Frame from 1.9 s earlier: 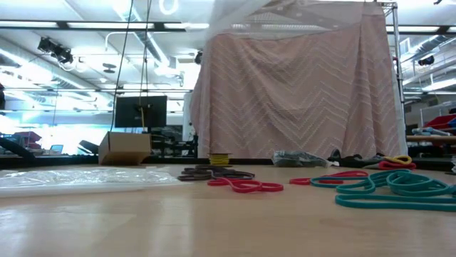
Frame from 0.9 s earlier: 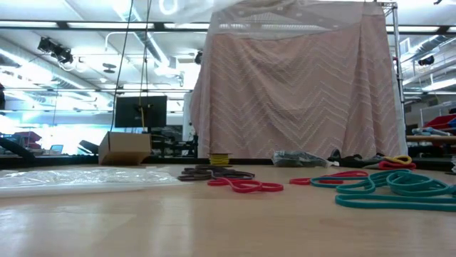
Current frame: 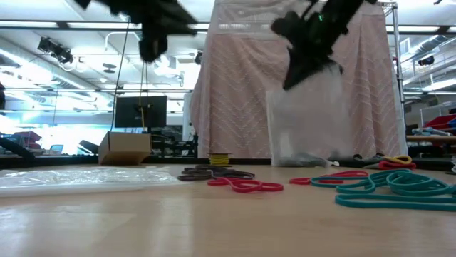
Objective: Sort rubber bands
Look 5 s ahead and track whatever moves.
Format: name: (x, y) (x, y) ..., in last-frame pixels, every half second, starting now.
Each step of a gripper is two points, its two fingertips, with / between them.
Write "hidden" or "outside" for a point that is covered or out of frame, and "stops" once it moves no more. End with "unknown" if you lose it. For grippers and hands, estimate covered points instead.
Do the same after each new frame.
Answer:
empty clear zip bag: (309, 118) (308, 123) (307, 128) (295, 136) (258, 156) (254, 168) (254, 168) (253, 168) (241, 157) (296, 93) (300, 51)
robot's left gripper: (196, 33)/(197, 25) (188, 53)/(189, 44) (189, 48)/(189, 39) (191, 61)/(192, 53) (188, 69)/(190, 62) (189, 107)/(194, 100) (236, 88)/(239, 80) (240, 73)/(242, 65) (243, 59)/(244, 51) (232, 32)/(232, 24) (234, 56)/(235, 48)
robot's right gripper: (285, 90)/(285, 90) (264, 107)/(264, 107) (293, 103)/(293, 103) (265, 130)/(265, 130) (214, 116)/(219, 126) (232, 118)/(241, 136) (279, 139)/(285, 146) (287, 160)/(292, 170) (281, 142)/(281, 142) (277, 47)/(277, 47) outside

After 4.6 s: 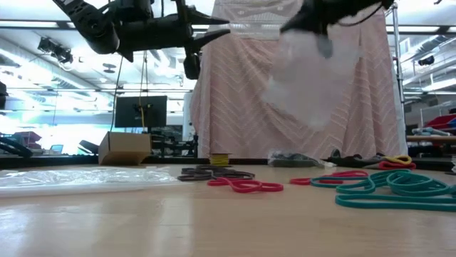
empty clear zip bag: (311, 77) (298, 44) (285, 11) (308, 81) (322, 142) (322, 171) (321, 170) (319, 170) (317, 169) (316, 166) (284, 70)
robot's left gripper: (231, 30)/(230, 22) (238, 59)/(238, 50) (262, 62)/(261, 50) (280, 21)/(276, 4) (280, 8)/outside outside outside outside outside outside outside
robot's right gripper: (280, 30)/(280, 30) outside outside outside (285, 14)/(285, 14) (299, 86)/(299, 86) (286, 129)/(290, 136) (281, 148)/(288, 154) (290, 165)/(296, 169) (294, 183)/(295, 183) (254, 84)/(254, 84)

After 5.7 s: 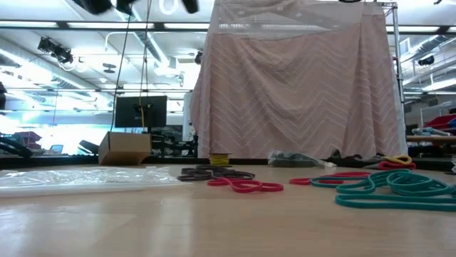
empty clear zip bag: hidden hidden hidden hidden hidden (192, 1) (223, 30) (231, 57) (252, 43) (256, 44) (259, 45)
robot's left gripper: outside outside outside outside outside outside (199, 10)/(199, 10) (212, 22)/(212, 22) (224, 7)/(224, 7) (238, 2)/(238, 2) (238, 3)/(238, 3)
robot's right gripper: outside outside outside outside outside outside outside outside/(231, 7) outside/(231, 6) outside/(232, 8) (232, 4)/(232, 5)

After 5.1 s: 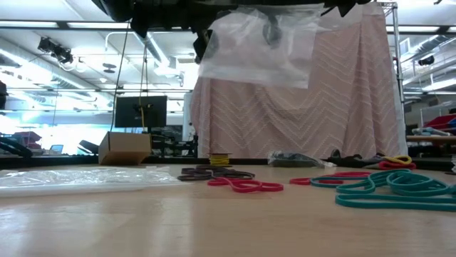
empty clear zip bag: (260, 45) (251, 51) (217, 44) (194, 39) (189, 49) (195, 52) (190, 41) (201, 62) (222, 85) (222, 93) (220, 97)
robot's left gripper: (237, 5)/(237, 5) (231, 6)/(231, 6) (206, 3)/(206, 3) outside (200, 11)/(200, 10) (216, 13)/(216, 13) (207, 20)/(205, 11) (203, 5)/outside (211, 12)/outside (210, 25)/(204, 18) (210, 41)/(202, 37)
robot's right gripper: (232, 5)/(232, 6) (234, 13)/(234, 14) (237, 21)/(237, 21) (238, 22)/(238, 23) (237, 27)/(237, 27) (237, 23)/(237, 23) outside (243, 36)/(243, 36) (264, 63)/(264, 63) (261, 55)/(261, 55) (253, 63)/(253, 63)

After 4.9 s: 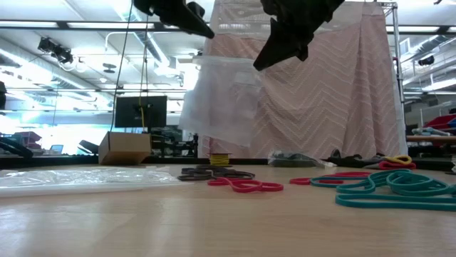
empty clear zip bag: (222, 99) (214, 89) (214, 91) (219, 89) (225, 87) (229, 84) (229, 79) (229, 85) (228, 92) (228, 84) (231, 79)
robot's left gripper: (213, 36)/(206, 32) (213, 45)/(207, 43) (215, 45)/(209, 44) (213, 48)/(206, 47) (205, 58)/(198, 58) (203, 69)/(202, 69) (194, 52)/(194, 52) (204, 62)/(204, 62) (191, 75)/(191, 75) (183, 70)/(183, 70) (185, 52)/(185, 52)
robot's right gripper: (256, 67)/(256, 67) (249, 58)/(249, 58) (249, 57)/(249, 57) (249, 57)/(249, 57) (240, 45)/(240, 45) (239, 40)/(239, 40) (238, 45)/(238, 45) (229, 44)/(229, 45) (208, 45)/(208, 45) (221, 24)/(221, 29) (215, 9)/(216, 27)

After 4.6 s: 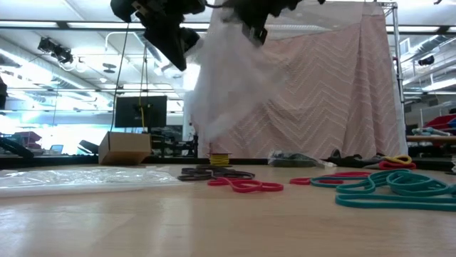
empty clear zip bag: (228, 79) (232, 79) (223, 82) (235, 72) (224, 63) (199, 56) (203, 80) (203, 89) (204, 92) stops
robot's left gripper: (181, 67)/(181, 67) (186, 52)/(186, 52) (190, 55)/(190, 55) (191, 50)/(191, 50) (198, 43)/(198, 43) (198, 39)/(198, 39) (194, 36)/(194, 36) (189, 44)/(189, 44) (192, 53)/(190, 52) (198, 59)/(191, 51) (206, 38)/(200, 22)
robot's right gripper: (225, 7)/(224, 18) (212, 15)/(213, 32) (214, 30)/(214, 44) (211, 26)/(211, 37) (222, 42)/(223, 52) (219, 37)/(219, 38) (221, 67)/(221, 67) (224, 73)/(224, 73) (223, 71)/(223, 71) (220, 67)/(220, 67) (220, 67)/(220, 67)

